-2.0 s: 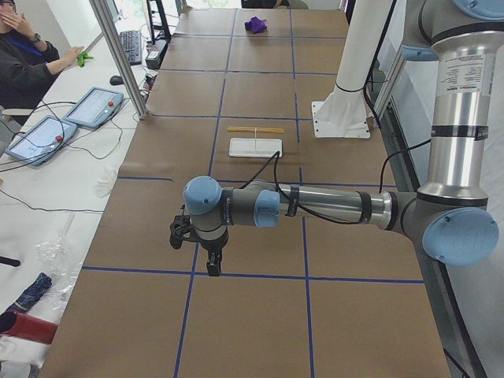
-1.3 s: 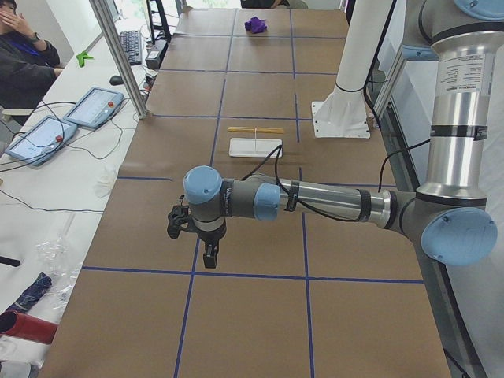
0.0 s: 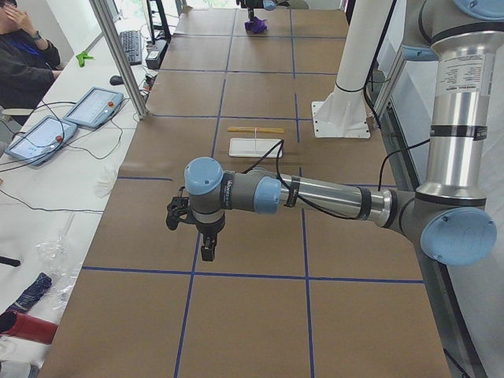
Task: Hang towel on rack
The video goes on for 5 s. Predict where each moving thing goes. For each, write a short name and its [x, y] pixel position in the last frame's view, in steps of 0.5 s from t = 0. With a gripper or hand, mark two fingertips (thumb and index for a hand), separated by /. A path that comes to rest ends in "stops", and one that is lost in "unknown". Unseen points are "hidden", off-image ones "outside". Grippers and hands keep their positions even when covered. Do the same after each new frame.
purple towel: [255, 25] [256, 25] [248, 19] [238, 12] [228, 4] [211, 16] [208, 28] [221, 40] [231, 47] [237, 48] [243, 50]
hand on the left: [7, 14]/[5, 7] [7, 14]/[5, 7] [7, 14]/[5, 7] [7, 14]/[5, 7] [7, 14]/[5, 7] [9, 16]/[7, 9] [8, 18]/[6, 11] [5, 20]/[3, 13] [4, 22]/[2, 15] [5, 23]/[3, 17] [6, 24]/[4, 19]
robot's left gripper: [211, 257]/[216, 230] [210, 256]/[215, 229] [209, 254]/[215, 227] [208, 251]/[214, 225] [202, 237]/[210, 211] [173, 192]/[182, 168] [179, 148]/[182, 123] [197, 114]/[194, 90] [205, 95]/[198, 72] [212, 87]/[203, 65] [226, 84]/[216, 64]
robot's right gripper: [251, 26]/[249, 20] [255, 29]/[254, 22] [255, 28]/[254, 26] [246, 22]/[246, 21] outside [202, 3]/[203, 2] [202, 22]/[203, 22] [217, 35]/[217, 37] [234, 45]/[234, 47] [242, 47]/[241, 48] [241, 43]/[241, 45]

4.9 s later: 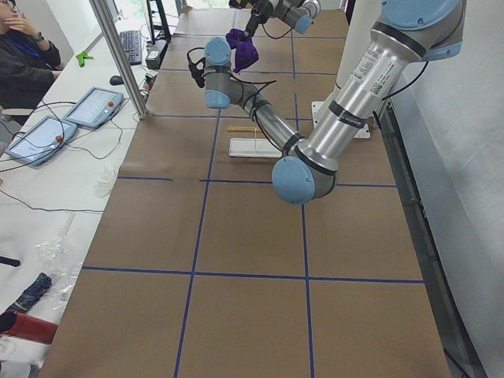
purple towel: [243, 50] [243, 49] [243, 48] [243, 48] [243, 47] [243, 50] [241, 59] [239, 73] [236, 87] hidden hidden
robot's left gripper: [224, 84]/[214, 64] [236, 78]/[227, 59] [242, 75]/[232, 56] [239, 70]/[236, 63] [237, 67]/[236, 66] [237, 66]/[236, 66] [234, 67]/[234, 66] [230, 68]/[229, 67] [229, 70]/[229, 69] [242, 60]/[242, 60] [249, 55]/[249, 54]
robot's right gripper: [242, 43]/[241, 45] [241, 42]/[241, 44] [241, 42]/[241, 43] [241, 42]/[240, 43] [241, 41]/[240, 43] [242, 36]/[241, 43] [245, 29]/[243, 41] [243, 23]/[241, 34] [233, 18]/[233, 23] [228, 19]/[229, 19] [230, 19]/[230, 14]

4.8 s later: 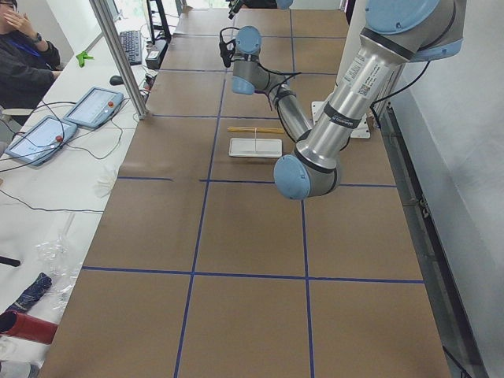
purple towel: hidden hidden [262, 91] [256, 102] [253, 111] [251, 119] [249, 128] [248, 132] [249, 135] stops
robot's left gripper: [247, 56]/[247, 56] [250, 54]/[250, 53] [247, 58]/[247, 58] [246, 76]/[246, 76] [244, 101]/[244, 100] [243, 120]/[243, 119] [242, 133]/[243, 132] [240, 143]/[242, 140] [237, 163]/[246, 148] [228, 197]/[239, 182] [203, 235]/[218, 219]
robot's right gripper: [229, 20]/[229, 16] [231, 18]/[231, 12] [236, 16]/[236, 10] [241, 13]/[240, 6] [245, 14]/[243, 6] [246, 16]/[245, 8] [246, 16]/[245, 9] stops

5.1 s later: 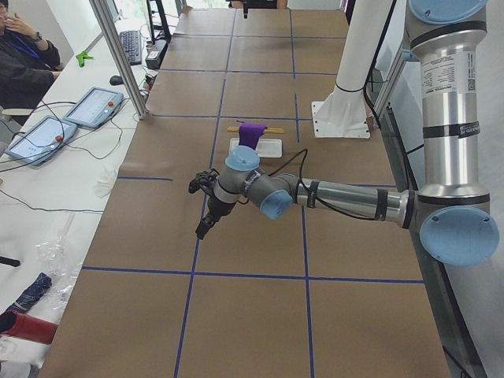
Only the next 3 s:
hand on the left: [6, 26]/[5, 20] [7, 25]/[7, 18] [8, 24]/[7, 16] [9, 24]/[7, 14] [8, 24]/[6, 13] stops
hand on the right: [60, 72]/[61, 74] [60, 72]/[61, 74] [60, 72]/[61, 74] [60, 72]/[61, 74] [61, 65]/[63, 67] [62, 56]/[65, 59] [63, 47]/[67, 50]
robot's left gripper: [199, 237]/[214, 221] [187, 251]/[202, 230] [199, 276]/[209, 249] [202, 281]/[210, 253] stops
robot's right gripper: [245, 19]/[245, 11] [248, 13]/[247, 7] [250, 10]/[250, 4] [253, 10]/[254, 4] [254, 7]/[256, 2] stops

